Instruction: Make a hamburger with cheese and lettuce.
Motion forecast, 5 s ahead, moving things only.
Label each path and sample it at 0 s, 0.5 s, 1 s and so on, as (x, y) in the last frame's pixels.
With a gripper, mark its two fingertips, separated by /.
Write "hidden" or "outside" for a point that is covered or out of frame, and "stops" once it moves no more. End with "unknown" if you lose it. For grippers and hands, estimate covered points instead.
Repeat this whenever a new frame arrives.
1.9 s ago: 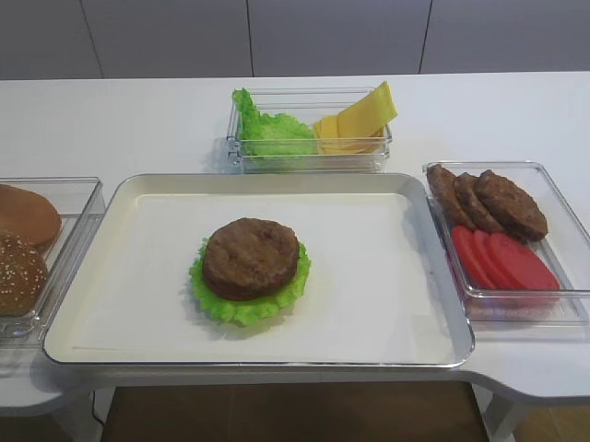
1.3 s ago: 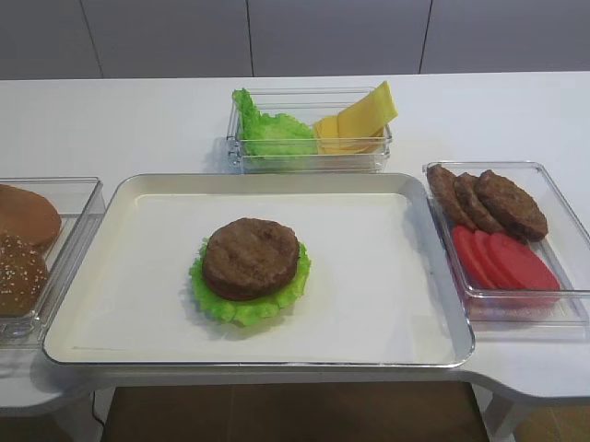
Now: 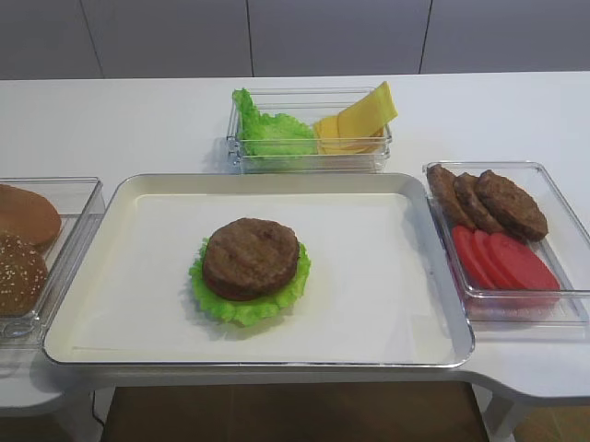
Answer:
robot's right gripper: outside outside outside outside outside (530, 44)/(578, 61) (418, 45)/(453, 56) (397, 57)/(427, 68) (379, 64)/(407, 76) (374, 70)/(401, 82) (372, 87)/(399, 98)

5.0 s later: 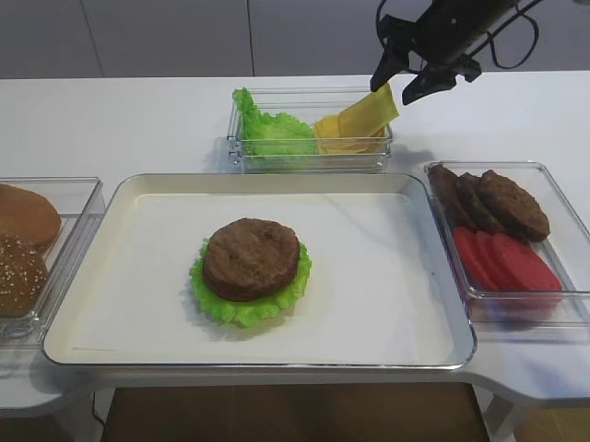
robot's right gripper: (372, 87)/(399, 98) (372, 86)/(399, 98) (375, 87)/(396, 97) (376, 87)/(393, 94) (374, 93)/(388, 99) (374, 93)/(388, 100) (376, 94)/(386, 99) (377, 94)/(384, 97) (376, 93)/(383, 97) (376, 93)/(383, 96) (378, 87)/(385, 90)

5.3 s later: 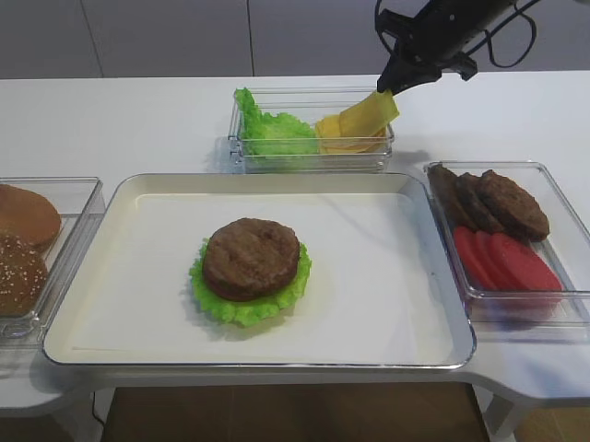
yellow cheese slice: (367, 117) (367, 117) (367, 117) (368, 116) (372, 109) (378, 78) (353, 57) (336, 31) (315, 42) (281, 86) (248, 130)
robot's right gripper: (378, 87)/(385, 90) (378, 87)/(386, 90) (381, 88)/(384, 90) (383, 89)/(385, 90) (378, 73)/(379, 74) (377, 39)/(379, 40) (347, 15)/(349, 16) outside outside (292, 13)/(295, 14) (219, 51)/(222, 51)

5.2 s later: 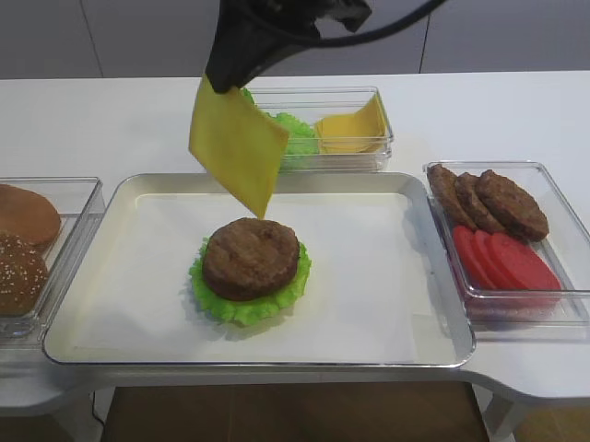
yellow cheese slice: (237, 145) (234, 196) (231, 247) (233, 262) (235, 254) (243, 249) (248, 246) (250, 246) (253, 249) (257, 252) (257, 252)
robot's right gripper: (213, 86)/(216, 87) (219, 152)/(222, 152) (204, 193)/(207, 193) (206, 211)/(209, 211) (208, 206)/(210, 206) (225, 190)/(228, 190) (232, 200)/(235, 200) (240, 195)/(243, 195) (237, 192)/(253, 190) (270, 189)/(304, 177) (315, 183)/(351, 167)

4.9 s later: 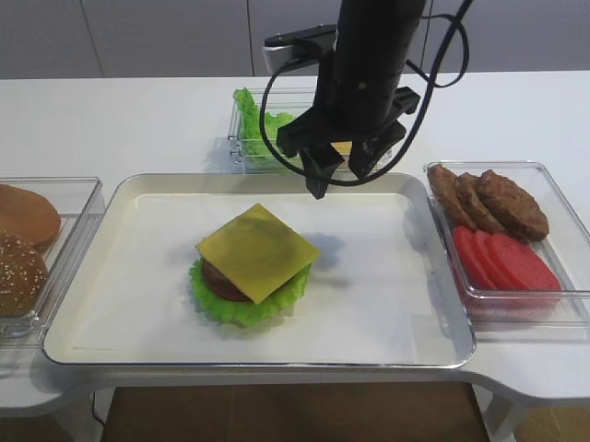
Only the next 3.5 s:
robot's right gripper: (313, 193)/(348, 176) (349, 141)/(390, 128) (460, 76)/(514, 63) outside outside stops

